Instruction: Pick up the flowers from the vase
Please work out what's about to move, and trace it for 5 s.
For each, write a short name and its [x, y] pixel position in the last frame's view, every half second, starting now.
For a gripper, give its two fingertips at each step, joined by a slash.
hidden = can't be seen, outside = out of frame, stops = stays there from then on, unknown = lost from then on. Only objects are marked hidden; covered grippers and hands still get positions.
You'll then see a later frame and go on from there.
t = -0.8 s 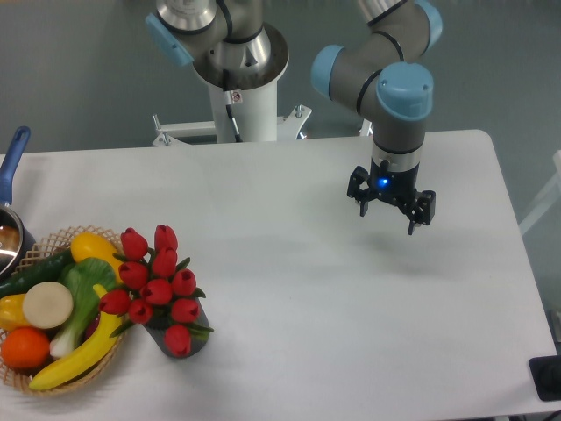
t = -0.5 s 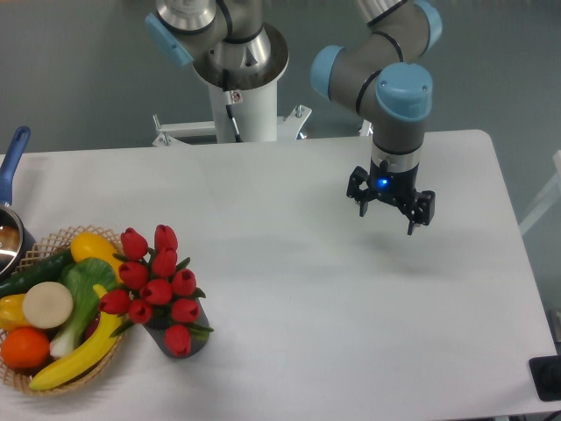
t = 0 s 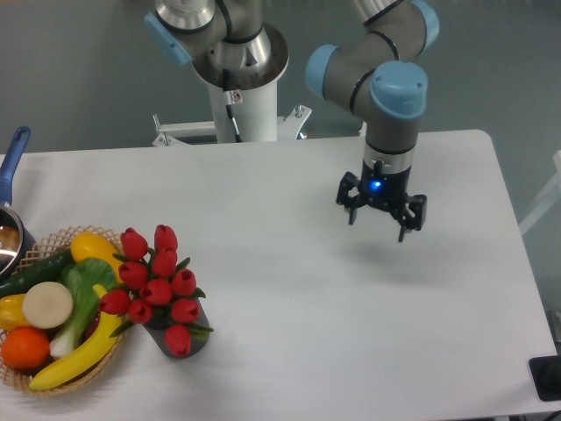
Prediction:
red tulip bouquet: [158, 292] [158, 292] [158, 292] [158, 292] [158, 292] [157, 293] [153, 291] [151, 292] [156, 292] [160, 290] [167, 271]
gripper: [403, 234]/[357, 219] [346, 272]/[299, 249] [283, 279]/[238, 244] [229, 289]/[190, 248] [204, 298]/[169, 254] [184, 302]/[150, 257] [178, 309]/[147, 268] [161, 294]/[161, 294] [168, 293]/[168, 293] [168, 292]/[168, 292] [171, 274]/[171, 274]

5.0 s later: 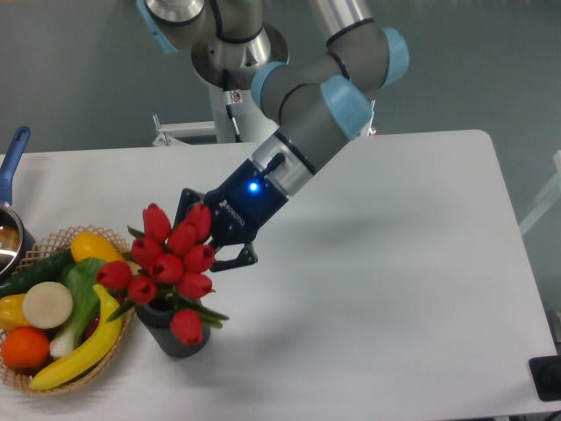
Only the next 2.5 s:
red tulip bouquet: [167, 271] [183, 239] [215, 218] [309, 196] [401, 202] [424, 226]
gripper: [171, 274]/[171, 274] [182, 248]/[182, 248] [204, 236]/[204, 236] [290, 213]/[290, 213] [395, 213]/[395, 213] [431, 228]/[431, 228]

